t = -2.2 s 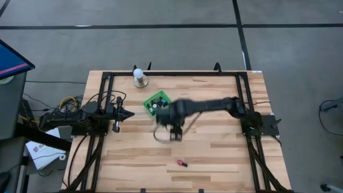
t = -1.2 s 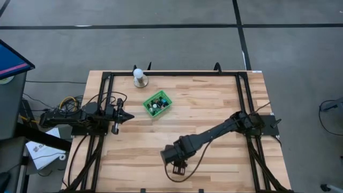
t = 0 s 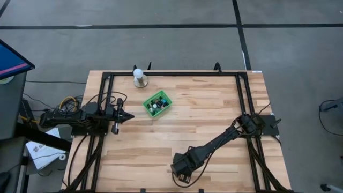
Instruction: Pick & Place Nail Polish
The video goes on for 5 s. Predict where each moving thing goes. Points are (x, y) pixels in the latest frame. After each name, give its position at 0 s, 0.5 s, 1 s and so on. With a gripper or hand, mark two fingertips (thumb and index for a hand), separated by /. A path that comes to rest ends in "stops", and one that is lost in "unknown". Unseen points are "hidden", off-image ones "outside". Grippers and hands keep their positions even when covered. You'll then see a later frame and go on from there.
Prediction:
robot's right gripper: (184, 167)/(186, 161) (184, 163)/(184, 161) (180, 160)/(181, 158) (164, 134)/(165, 132) (158, 110)/(159, 108) (157, 106)/(158, 104) (158, 108)/(159, 106) (159, 108)/(159, 106) (158, 108)/(159, 106) (158, 109)/(159, 105) (156, 90)/(156, 86)

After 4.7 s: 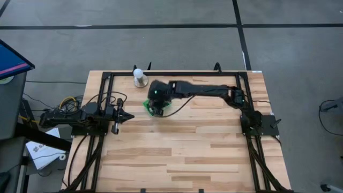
robot's right gripper: (153, 105)/(154, 101) (180, 80)/(180, 78) (213, 87)/(213, 87) (219, 95)/(219, 95) (217, 102)/(217, 102) (215, 111)/(215, 111) stops

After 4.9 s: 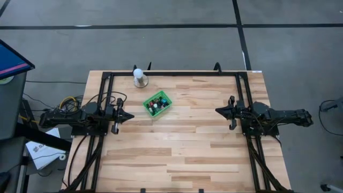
human hand: outside (0, 189)/(5, 182) (0, 188)/(6, 181) (0, 187)/(6, 180) (0, 187)/(7, 181) (0, 188)/(7, 181) (0, 188)/(7, 182) (0, 186)/(2, 179) (0, 182)/(3, 172) outside (0, 189)/(3, 181)

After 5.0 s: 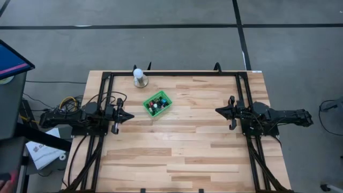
human hand: (0, 189)/(3, 181) (0, 188)/(3, 182) (0, 186)/(3, 179) (0, 180)/(3, 170) outside outside outside (0, 188)/(2, 182) stops

